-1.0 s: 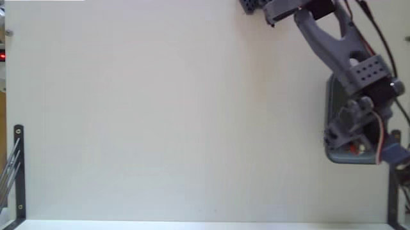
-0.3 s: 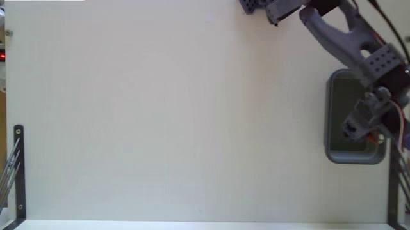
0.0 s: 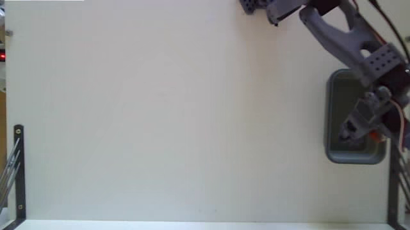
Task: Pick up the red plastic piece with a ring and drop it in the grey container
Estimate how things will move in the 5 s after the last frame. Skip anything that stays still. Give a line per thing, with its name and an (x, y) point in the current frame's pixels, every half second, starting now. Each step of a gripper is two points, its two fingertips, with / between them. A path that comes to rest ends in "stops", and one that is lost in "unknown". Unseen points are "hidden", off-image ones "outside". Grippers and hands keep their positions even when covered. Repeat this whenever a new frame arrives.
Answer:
red plastic piece with a ring: (370, 130) (357, 124) (348, 130) stops
gripper: (379, 128)/(360, 102) (382, 127)/(345, 78) (382, 127)/(345, 78) (381, 126)/(344, 77) (369, 126)/(335, 75) (344, 124)/(318, 71) (315, 117)/(300, 63) (293, 106)/(287, 52) (280, 98)/(280, 46) stops

